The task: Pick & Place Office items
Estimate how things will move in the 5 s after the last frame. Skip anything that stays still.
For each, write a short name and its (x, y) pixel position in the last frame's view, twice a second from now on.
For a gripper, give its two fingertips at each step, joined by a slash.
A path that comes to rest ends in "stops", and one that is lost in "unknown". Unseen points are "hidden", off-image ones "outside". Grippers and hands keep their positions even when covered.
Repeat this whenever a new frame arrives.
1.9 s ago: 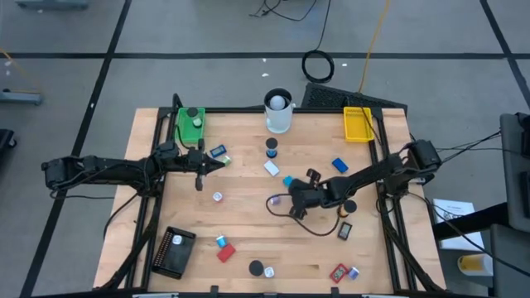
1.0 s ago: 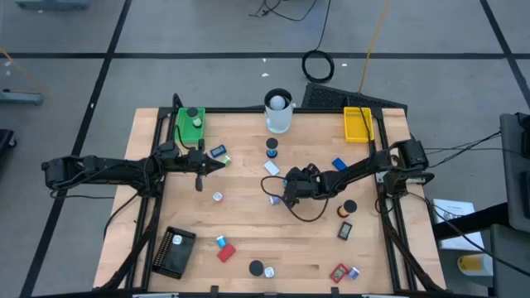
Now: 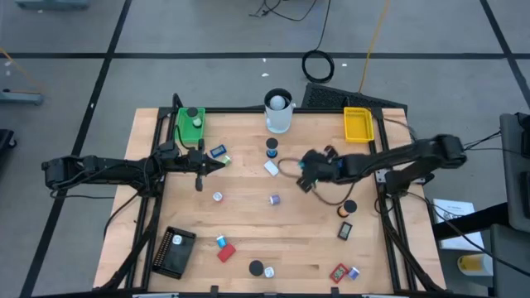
teal eraser: (303, 166) hidden hidden hidden (354, 125) stops
robot's left gripper: (225, 164)/(225, 165) (225, 164)/(225, 165) (225, 164)/(225, 165) (225, 164)/(225, 165) (225, 164)/(225, 165) (226, 164)/(225, 165) (231, 167)/(231, 168) (229, 177)/(229, 184) (226, 170)/(229, 178) (227, 179)/(228, 196) (216, 183)/(224, 195)
robot's right gripper: (306, 161)/(311, 156) (342, 122)/(350, 119) (349, 118)/(356, 116) (348, 118)/(355, 117) (347, 118)/(356, 116) (342, 110)/(344, 109) (313, 135)/(313, 135) (307, 146)/(307, 146) (303, 149)/(303, 149) stops

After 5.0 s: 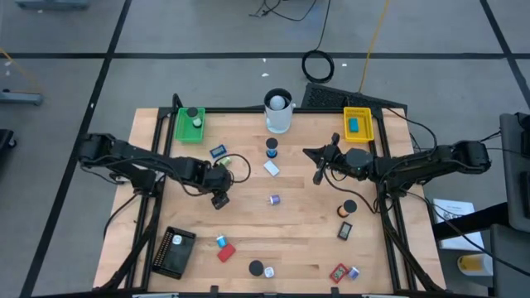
robot's left gripper: (216, 183)/(224, 195) (215, 188)/(222, 199) (216, 190)/(223, 200) (217, 193)/(221, 200) (215, 193)/(218, 200) (197, 217)/(197, 226) (183, 238)/(182, 248) (187, 238)/(186, 247) stops

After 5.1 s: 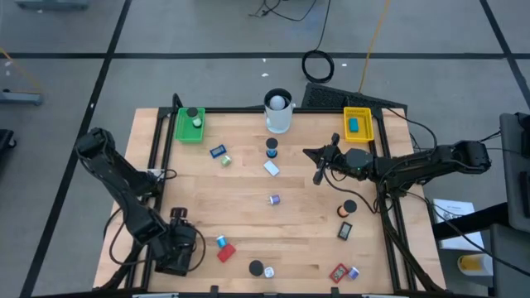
robot's left gripper: (190, 235)/(187, 247) (226, 231)/(226, 232) (247, 181)/(247, 182) stops
robot's right gripper: (303, 150)/(303, 150) (303, 150)/(303, 150) (303, 153)/(303, 153) (309, 188)/(309, 188) (326, 244)/(325, 233) (336, 272)/(334, 254) (341, 283)/(337, 264) (340, 279)/(335, 263) (336, 274)/(334, 265) (316, 248)/(315, 240) (315, 182)/(317, 174)

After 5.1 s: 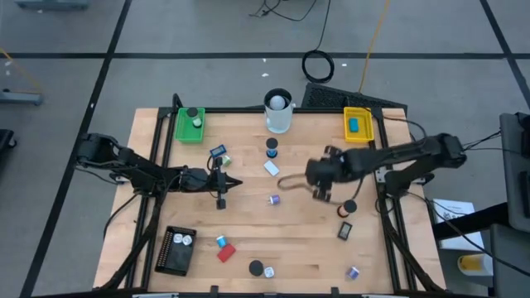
robot's right gripper: (320, 174)/(322, 166) (343, 129)/(350, 126) (352, 117)/(358, 115) (359, 120)/(365, 117) (360, 120)/(367, 118) (359, 123)/(367, 120) (358, 124)/(367, 120) (356, 126)/(359, 125) (352, 111)/(352, 111) (327, 118)/(327, 118) (312, 140)/(312, 140)

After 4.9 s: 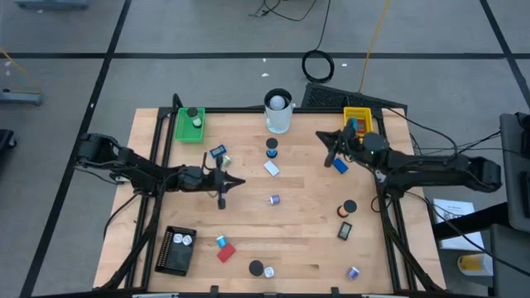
robot's left gripper: (246, 182)/(246, 182) (250, 183)/(251, 185) (245, 173)/(248, 182) (227, 150)/(235, 161) (222, 149)/(229, 158) (224, 153)/(231, 162) (231, 157)/(234, 162) (230, 163)/(231, 168) (222, 158)/(222, 171) stops
robot's right gripper: (315, 134)/(315, 134) (301, 159)/(301, 159) (296, 172)/(297, 172) (294, 176)/(294, 176) stops

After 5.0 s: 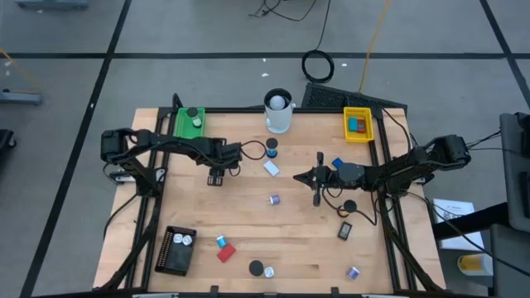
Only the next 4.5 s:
robot's left gripper: (222, 160)/(221, 169) (220, 161)/(219, 169) (226, 166)/(225, 172) (238, 169)/(238, 176) (240, 167)/(241, 173) (252, 169)/(253, 175) (253, 171)/(254, 178) (252, 169)/(253, 180) (249, 166)/(250, 178) (246, 167)/(248, 179)

